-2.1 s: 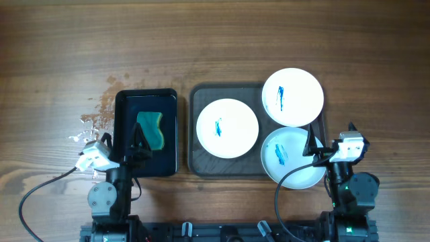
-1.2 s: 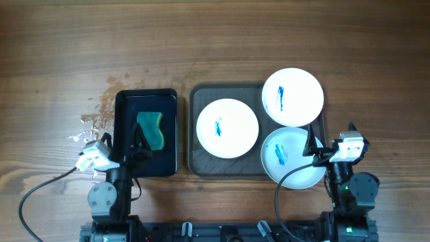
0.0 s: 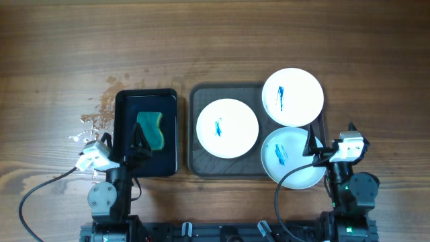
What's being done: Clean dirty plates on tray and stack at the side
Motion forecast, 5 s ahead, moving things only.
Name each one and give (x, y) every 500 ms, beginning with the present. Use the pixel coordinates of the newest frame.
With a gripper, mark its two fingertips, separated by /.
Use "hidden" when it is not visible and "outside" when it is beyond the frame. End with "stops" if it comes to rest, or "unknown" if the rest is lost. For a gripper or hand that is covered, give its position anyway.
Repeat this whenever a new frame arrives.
robot's left gripper: (108, 133)/(136, 124) (110, 134)/(137, 125) (115, 121)/(143, 108) (119, 115)/(148, 102) (119, 117)/(149, 104) (119, 117)/(149, 104) (119, 117)/(148, 103) (119, 114)/(148, 101) (119, 115)/(148, 102) (126, 128)/(151, 117) (132, 137)/(150, 128)
robot's right gripper: (311, 126)/(348, 124) (310, 126)/(348, 124) (310, 126)/(348, 124) (310, 126)/(348, 124) (310, 126)/(348, 124) (310, 126)/(348, 124) (310, 126)/(347, 124) (301, 100)/(335, 95) (296, 106)/(326, 116) (276, 119)/(305, 125) (252, 123)/(282, 124)

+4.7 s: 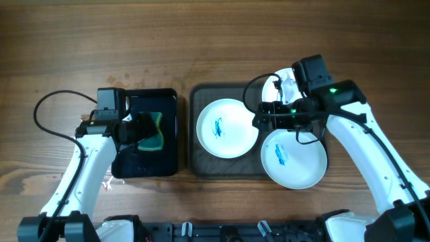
green and yellow sponge: (150, 131) (150, 131) (150, 131) (150, 131) (150, 131) (150, 131) (151, 131) (152, 132) (153, 131) (141, 112) hidden
white plate: (227, 128) (227, 128) (224, 128) (220, 127) (223, 123) stops
robot's left gripper: (128, 138)/(154, 126) (133, 137)/(152, 128) (132, 137)/(153, 127) (130, 137)/(154, 126) (128, 138)/(156, 125) (130, 136)/(157, 124) (134, 133)/(154, 124) (148, 131)/(160, 126) (155, 133)/(155, 133) (135, 112)/(135, 112) (139, 109)/(139, 109)
robot's right gripper: (254, 124)/(283, 125) (251, 119)/(278, 120) (250, 127)/(262, 129) (250, 129)/(251, 129) (253, 127)/(253, 127) (252, 125)/(253, 125) stops

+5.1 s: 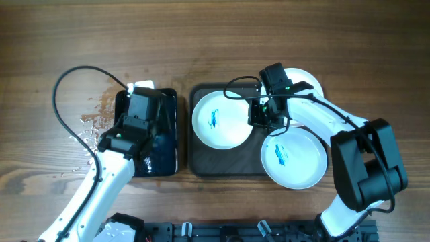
green and yellow sponge: hidden (171, 101) (212, 121) (216, 116) (230, 124) (231, 127) (228, 129) (224, 130) (216, 126) (207, 123) (214, 126)
robot's left gripper: (154, 113)/(154, 113) (173, 102)/(174, 102) (220, 124)/(220, 124) (207, 113)/(207, 113) (233, 124)/(233, 124) (220, 112)/(220, 112) (219, 114)/(219, 114) (222, 131)/(222, 131) (201, 122)/(201, 122) (201, 124)/(201, 124) (208, 117)/(208, 117)

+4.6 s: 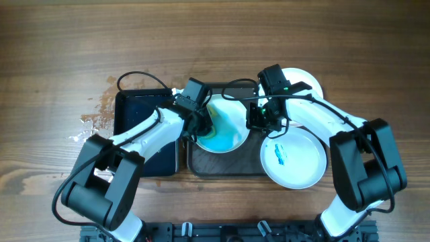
green and yellow sponge: (206, 122) (216, 127) (226, 131) (234, 135) (224, 127) (211, 116) (187, 114) (149, 120) (130, 120) (115, 119) (94, 119)
white plate: (221, 124) (222, 123) (223, 123) (224, 122) (224, 122) (223, 121) (221, 119) (218, 116) (219, 112) (205, 107) (179, 102)
robot's left gripper: (201, 124)/(201, 124) (211, 115)/(211, 115) (227, 124)/(227, 124) (235, 134)/(235, 134) (228, 131)/(228, 131) (211, 111)/(211, 111) (197, 102)/(197, 102) (130, 117)/(130, 117) (126, 115)/(126, 115) (91, 110)/(91, 110) (76, 114)/(76, 114)
robot's right gripper: (249, 127)/(249, 127) (252, 127)/(252, 127) (252, 127)/(252, 127) (252, 128)/(252, 128) (252, 128)/(252, 128) (252, 127)/(252, 127) (251, 125)/(251, 125) (246, 116)/(246, 116) (250, 104)/(251, 104) (247, 110)/(248, 110) (219, 81)/(219, 81)

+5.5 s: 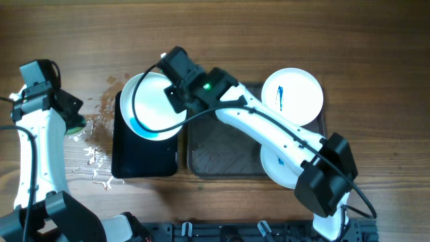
green and yellow sponge: (74, 124) (54, 138) (54, 138) (54, 138) (54, 138) (55, 138) (55, 138) (55, 138) (56, 138) (73, 126) (129, 109)
white plate: (153, 106) (140, 111) (134, 108) (136, 107) (136, 105) (140, 102) (157, 90) (146, 105) (171, 96) (263, 53) (329, 58)
robot's left gripper: (63, 118)/(63, 118) (42, 134)/(42, 134) (43, 133)/(43, 133) (43, 133)/(43, 133) (43, 133)/(43, 133) (44, 133)/(44, 133) (44, 133)/(44, 133) (44, 133)/(44, 133) (45, 133)/(45, 133) (67, 120)/(67, 119) (136, 99)/(136, 99)
robot's right gripper: (180, 90)/(180, 90) (159, 94)/(159, 93) (139, 93)/(139, 92) (139, 91)/(139, 91) (137, 88)/(138, 88) (142, 86)/(142, 86) (172, 81)/(173, 81) (161, 92)/(161, 92) (198, 75)/(198, 75) (301, 50)/(301, 50) (360, 67)/(360, 68)

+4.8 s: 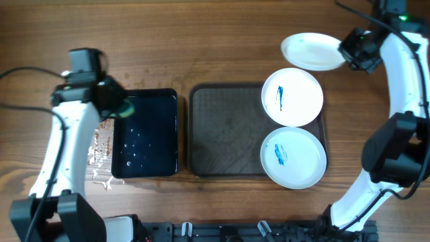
green and yellow sponge: (122, 108) (140, 109) (146, 111) (146, 112) (146, 113) (146, 113) (146, 113) (146, 111) (146, 110) (145, 112) (143, 115)
white plate: (314, 52) (351, 67) (370, 81) (373, 86) (373, 88) (363, 97) (361, 100) stops
white plate with blue streak: (293, 97) (293, 97) (293, 97) (293, 97) (293, 97) (293, 97) (293, 97) (293, 97) (293, 97) (291, 96) (285, 93)
robot's left gripper: (109, 100)/(109, 100) (142, 99)/(142, 99) stops
robot's right gripper: (345, 58)/(345, 59) (387, 78)/(387, 78) (408, 91)/(408, 92) (406, 95)/(406, 95) (406, 96)/(406, 97) (383, 121)/(383, 121) (372, 111)/(389, 129) (319, 72)/(346, 88) (308, 90)/(326, 100) (309, 96)/(322, 104) (311, 107)/(311, 107)

